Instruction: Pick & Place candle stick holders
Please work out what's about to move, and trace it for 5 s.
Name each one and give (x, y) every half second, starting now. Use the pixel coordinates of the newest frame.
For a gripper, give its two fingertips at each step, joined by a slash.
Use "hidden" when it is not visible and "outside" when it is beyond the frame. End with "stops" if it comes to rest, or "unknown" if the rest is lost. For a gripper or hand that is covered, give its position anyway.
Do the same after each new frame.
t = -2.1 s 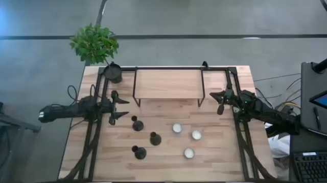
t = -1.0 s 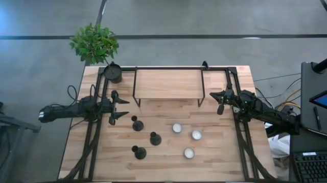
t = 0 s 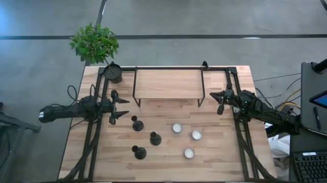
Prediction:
robot's left gripper: (129, 102)/(129, 111) (129, 100)/(129, 109) (124, 99)/(123, 106) (112, 94)/(109, 100) (120, 107)/(119, 112) (127, 111)/(126, 115) (128, 110)/(129, 113) (125, 121)/(126, 124) (128, 123)/(129, 127) (132, 121)/(133, 124) (135, 120)/(136, 124)

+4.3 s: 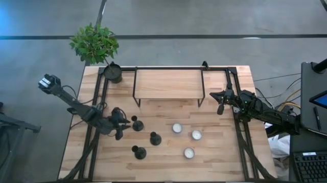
black candlestick holder: (137, 124) (137, 124) (137, 124) (137, 124) (139, 123) (141, 123) (145, 96) (150, 72) (147, 69) (145, 67) (144, 68)
robot's left gripper: (131, 122)/(132, 126) (134, 121)/(135, 125) (137, 120)/(137, 123) (137, 121)/(137, 123) (138, 121)/(138, 121) (140, 120)/(140, 120) (144, 91)/(144, 91) (149, 66)/(149, 67) (145, 61)/(145, 61) stops

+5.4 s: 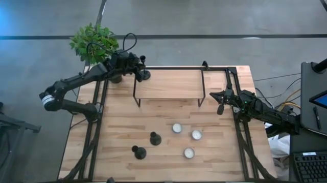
robot's left gripper: (144, 64)/(144, 64) (144, 64)/(145, 65) (142, 62)/(144, 64) (140, 64)/(142, 67) (130, 67)/(132, 71) (122, 93)/(119, 98) (116, 106)/(112, 110) (122, 123)/(118, 129) (126, 128)/(123, 134) (127, 141)/(124, 147) (134, 147)/(130, 152)

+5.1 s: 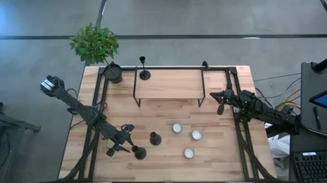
black candlestick holder: (139, 152) (139, 152) (139, 153) (139, 153) (139, 151) (140, 148) (140, 142) (141, 130) (141, 119) (143, 103) (148, 84)
robot's left gripper: (135, 147)/(131, 152) (140, 150)/(136, 155) (140, 150)/(138, 154) (140, 152)/(140, 152) (140, 151)/(140, 152) (140, 151)/(140, 151) (139, 140)/(138, 140) (136, 132)/(136, 132) (138, 117)/(138, 118) (141, 97)/(141, 97) (148, 78)/(148, 78)

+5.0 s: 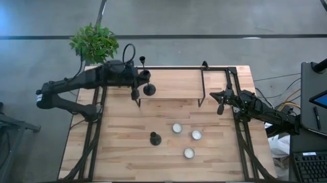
black candlestick holder: (148, 84) (153, 77) stops
robot's left gripper: (148, 78)/(148, 78) (153, 71)/(153, 71) (152, 68)/(152, 69) (151, 69)/(151, 69) (152, 69)/(152, 69) (152, 70)/(152, 70) (151, 70)/(152, 71) (151, 69)/(152, 71) (151, 69)/(152, 71) (147, 68)/(148, 72) (134, 78)/(135, 83)

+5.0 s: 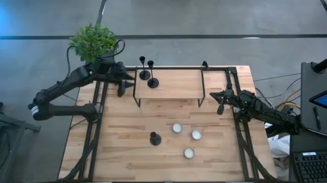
robot's left gripper: (134, 78)/(135, 83) (125, 101)/(123, 104) (129, 109)/(127, 115) (132, 127)/(130, 132) (133, 132)/(131, 137) (143, 134)/(141, 139) (149, 133)/(147, 138) (155, 135)/(153, 140) (157, 134)/(155, 139) (157, 134)/(156, 139) (156, 137)/(156, 137)

